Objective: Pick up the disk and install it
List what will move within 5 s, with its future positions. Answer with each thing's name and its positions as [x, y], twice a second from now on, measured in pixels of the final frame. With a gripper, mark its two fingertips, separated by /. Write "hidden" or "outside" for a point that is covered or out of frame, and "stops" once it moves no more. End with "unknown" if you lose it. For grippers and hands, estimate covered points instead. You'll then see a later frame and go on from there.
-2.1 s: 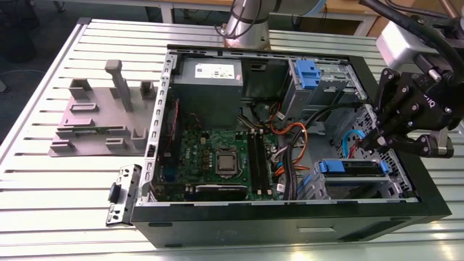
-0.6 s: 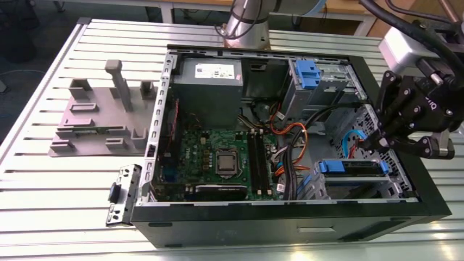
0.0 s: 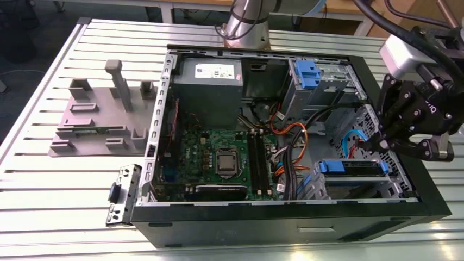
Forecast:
black robot gripper: [363, 144]/[367, 149] [364, 144]/[368, 149] [366, 144]/[370, 150] [368, 144]/[372, 150] [370, 145]/[374, 150] [372, 145]/[376, 151] [373, 145]/[376, 151] [373, 144]/[377, 151] [372, 141]/[380, 155] [372, 140]/[382, 157] [373, 139]/[383, 158]

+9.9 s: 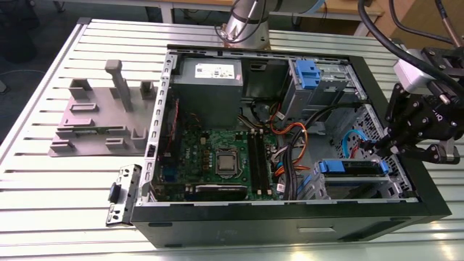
black robot gripper: [372, 146]/[376, 152] [372, 146]/[376, 152] [371, 146]/[375, 152] [368, 146]/[372, 152] [367, 147]/[371, 154] [366, 148]/[370, 155] [366, 150]/[370, 157] [365, 151]/[370, 158] [364, 152]/[369, 159] [363, 153]/[367, 160] [360, 154]/[365, 161]

